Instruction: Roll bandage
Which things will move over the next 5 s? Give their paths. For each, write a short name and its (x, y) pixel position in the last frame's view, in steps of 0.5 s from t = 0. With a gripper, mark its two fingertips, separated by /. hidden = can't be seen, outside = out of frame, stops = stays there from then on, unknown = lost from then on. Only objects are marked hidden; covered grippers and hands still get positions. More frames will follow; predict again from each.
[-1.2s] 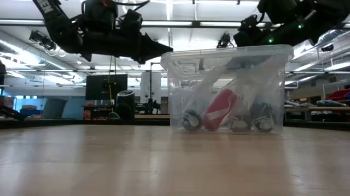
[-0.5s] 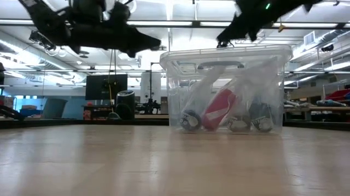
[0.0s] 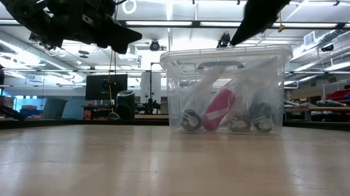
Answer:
clear plastic bin with bagged bandages: (225, 89) (218, 90) (215, 92) (205, 96) (197, 99) stops
robot's left gripper: (140, 36)/(140, 36) (141, 37)/(141, 37) (137, 29)/(137, 29) (135, 30)/(135, 30) (113, 30)/(113, 30) (102, 48)/(102, 48) (101, 50)/(101, 50) (95, 59)/(95, 59) (95, 55)/(95, 55) (96, 33)/(96, 33) (98, 62)/(98, 62)
robot's right gripper: (233, 42)/(233, 42) (215, 51)/(215, 51) (242, 51)/(242, 51) (217, 73)/(217, 73) (208, 52)/(208, 52) (247, 54)/(247, 54) (258, 54)/(258, 54) (267, 56)/(267, 56) (267, 65)/(267, 65) (269, 58)/(269, 58) (266, 70)/(266, 70)

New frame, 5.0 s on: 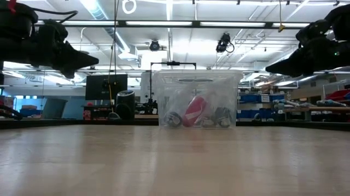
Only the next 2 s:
robot's right gripper: (266, 70)/(266, 70) (268, 61)/(267, 61) stops

